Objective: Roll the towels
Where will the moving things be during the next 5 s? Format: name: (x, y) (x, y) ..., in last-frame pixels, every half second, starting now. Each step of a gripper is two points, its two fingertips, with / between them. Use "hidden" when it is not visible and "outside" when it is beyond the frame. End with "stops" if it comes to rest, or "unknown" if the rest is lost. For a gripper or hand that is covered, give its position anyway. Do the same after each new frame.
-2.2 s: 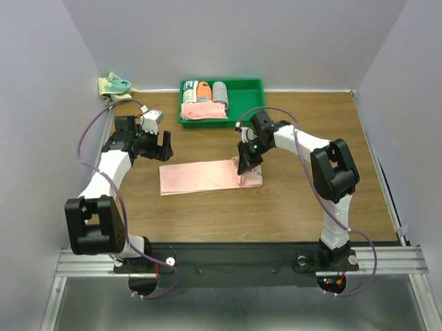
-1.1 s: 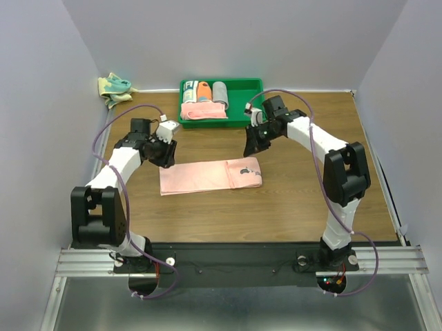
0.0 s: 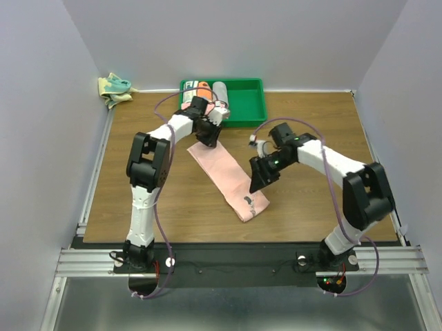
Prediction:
pink towel with dark print: (228, 179) (237, 178) (237, 177) (232, 173) (224, 169) (223, 168) (223, 169) (224, 170) (226, 171) stops
robot's left gripper: (213, 144)/(217, 147) (223, 132)/(234, 141) (216, 158)/(220, 161) (220, 155)/(223, 157) (207, 143)/(221, 153) (188, 123)/(204, 136) (189, 145)/(200, 162) (202, 176)/(204, 197) (215, 197)/(211, 214) (220, 204)/(216, 216) (224, 211)/(224, 211)
robot's right gripper: (250, 192)/(257, 189) (266, 187)/(272, 187) (257, 203)/(262, 204) (248, 205)/(252, 207) (251, 181)/(256, 181) (231, 173)/(238, 172) (233, 179)/(233, 179) (235, 182)/(235, 182) (238, 185)/(238, 185) stops

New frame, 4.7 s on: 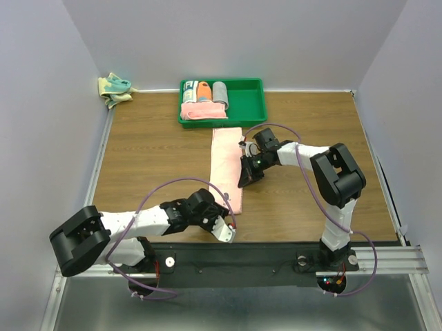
pink towel with dark print: (227, 171) (228, 174) (230, 174) (230, 171) (229, 171) (229, 167) (229, 165) (229, 164) stops
robot's left gripper: (222, 206)/(217, 218) (228, 216)/(228, 216) (228, 210)/(228, 210) (227, 210)/(227, 210) (227, 209)/(227, 209) (229, 198)/(229, 198) (227, 190)/(227, 190) (228, 190)/(228, 190) (228, 186)/(228, 186) (227, 184)/(227, 184) (227, 182)/(227, 183)
robot's right gripper: (240, 186)/(240, 186) (237, 182)/(248, 178) (262, 151)/(278, 138) (256, 169)/(260, 167) (235, 185)/(237, 185) (236, 197)/(238, 197) (235, 190)/(238, 189) (230, 179)/(233, 178) (231, 183)/(235, 182) (236, 180)/(242, 179) (240, 185)/(243, 185)

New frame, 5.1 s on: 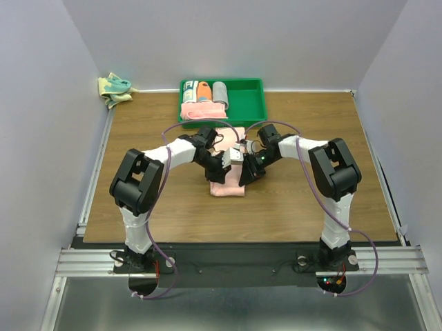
pink towel with dark print: (229, 161) (229, 161) (229, 161) (229, 161) (229, 162) (231, 167) (234, 170) (235, 172) (233, 172) (230, 172) (227, 172)
robot's left gripper: (224, 180)/(224, 182) (207, 163)/(208, 174) (217, 185)/(214, 200) (224, 180)/(221, 195) (228, 185)/(226, 189) (232, 199)/(231, 201) (237, 202)/(237, 204) (237, 201)/(237, 202) (235, 201)/(235, 202) (231, 201)/(231, 201) (225, 196)/(225, 200)
robot's right gripper: (240, 185)/(243, 185) (241, 185)/(243, 185) (241, 185)/(243, 185) (240, 186)/(242, 185) (240, 185)/(242, 185) (258, 164)/(269, 161) (285, 151)/(302, 135) (263, 192)/(269, 171) (244, 210)/(245, 190) (237, 203)/(237, 195) (232, 201)/(232, 201)

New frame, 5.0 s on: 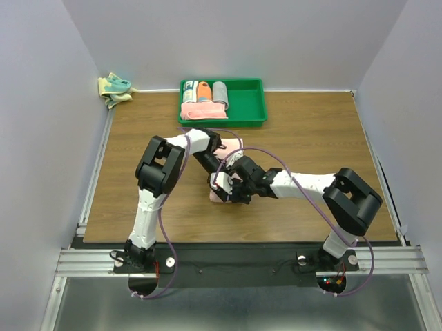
pink towel with dark print: (227, 172) (229, 176) (229, 177) (229, 179) (231, 179) (230, 179) (228, 177) (225, 176) (223, 177) (225, 183) (226, 188)
robot's left gripper: (225, 197)/(226, 201) (196, 172)/(199, 176) (187, 166)/(191, 185) (220, 190)/(215, 209) (222, 199)/(221, 204) (224, 204)/(223, 208) (224, 200)/(224, 203) (221, 202)/(221, 203) (219, 201)/(219, 203) (202, 182)/(203, 188) (176, 165)/(181, 180)
robot's right gripper: (232, 201)/(232, 201) (232, 205)/(232, 205) (231, 206)/(231, 206) (232, 209)/(232, 209) (234, 209)/(235, 209) (251, 165)/(256, 161) (258, 176)/(266, 159) (239, 206)/(239, 183) (230, 199)/(230, 198) (233, 209)/(233, 207) (232, 210)/(232, 209)

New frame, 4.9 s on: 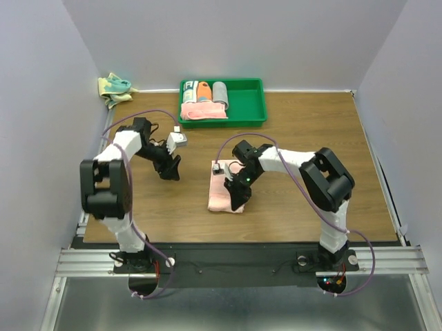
pink towel with dark print: (226, 187) (227, 192) (229, 193) (230, 193) (229, 194) (228, 188) (226, 187) (223, 188) (221, 189) (220, 192) (219, 195)
robot's left gripper: (176, 167)/(180, 179) (208, 189)/(205, 213) (225, 201)/(221, 217) (225, 210)/(224, 214) (227, 207)/(226, 211) (226, 203)/(226, 205) (223, 203)/(224, 204) (221, 202)/(222, 203) (212, 193)/(213, 197) (176, 168)/(180, 175) (179, 178)/(183, 199)
robot's right gripper: (232, 210)/(232, 209) (233, 214)/(233, 213) (234, 214)/(234, 214) (234, 201)/(236, 201) (259, 155)/(264, 146) (253, 187)/(257, 170) (232, 202)/(234, 186) (228, 203)/(228, 200) (227, 203)/(227, 203) (226, 205)/(226, 205) (223, 208)/(223, 207)

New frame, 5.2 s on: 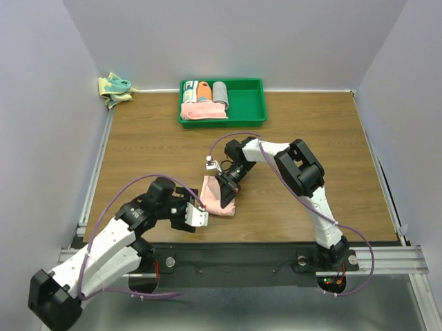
robot's left gripper: (194, 195)/(193, 217) (217, 198)/(214, 215) (218, 205)/(216, 210) (217, 198)/(217, 202) (218, 196)/(218, 198) (217, 196)/(217, 198) (211, 193)/(211, 198) (179, 169)/(182, 177) (179, 178)/(183, 199) (207, 196)/(204, 216) (212, 201)/(210, 209)
robot's right gripper: (223, 208)/(223, 208) (225, 208)/(225, 208) (227, 196)/(230, 196) (253, 158)/(260, 147) (234, 197)/(238, 179) (221, 208)/(222, 189) (220, 200)/(220, 198) (222, 207)/(222, 205) (219, 207)/(219, 206) (220, 209)/(221, 209) (223, 207)/(224, 208)

